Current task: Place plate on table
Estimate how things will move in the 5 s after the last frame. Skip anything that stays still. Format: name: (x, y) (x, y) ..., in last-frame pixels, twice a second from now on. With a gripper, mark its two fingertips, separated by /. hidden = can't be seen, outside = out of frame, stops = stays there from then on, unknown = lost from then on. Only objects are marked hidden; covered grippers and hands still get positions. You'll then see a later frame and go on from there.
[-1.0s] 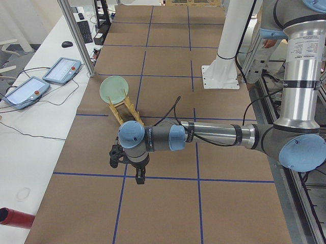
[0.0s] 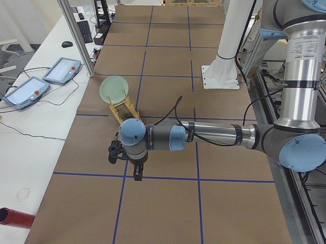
pale green plate: (114, 89) (114, 89) (114, 89) (114, 89) (114, 89) (114, 89) (114, 86) (114, 78) (122, 72) (148, 76) (166, 86)
black robot gripper: (138, 180)/(138, 177) (130, 159)/(131, 155) (122, 132)/(123, 129) (114, 104)/(116, 100) (114, 97)/(115, 94) (113, 90)/(115, 87) (114, 82)/(115, 79) (114, 72)/(116, 70) (122, 63)/(123, 61) (144, 66)/(145, 64) (157, 76)/(158, 74)

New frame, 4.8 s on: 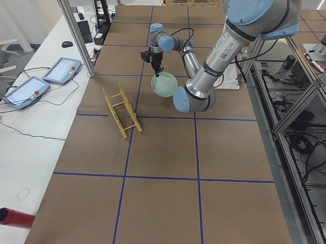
pale green plate: (165, 84) (167, 88) (170, 92) stops
black robot gripper: (157, 77)/(159, 75) (156, 76)/(157, 73) (154, 75)/(155, 72) (148, 109)/(149, 106) (140, 152)/(141, 148) (134, 181)/(135, 177) (132, 183)/(133, 179) (132, 186)/(134, 182) (131, 187)/(133, 183) (130, 187)/(131, 183) (128, 188)/(130, 183)

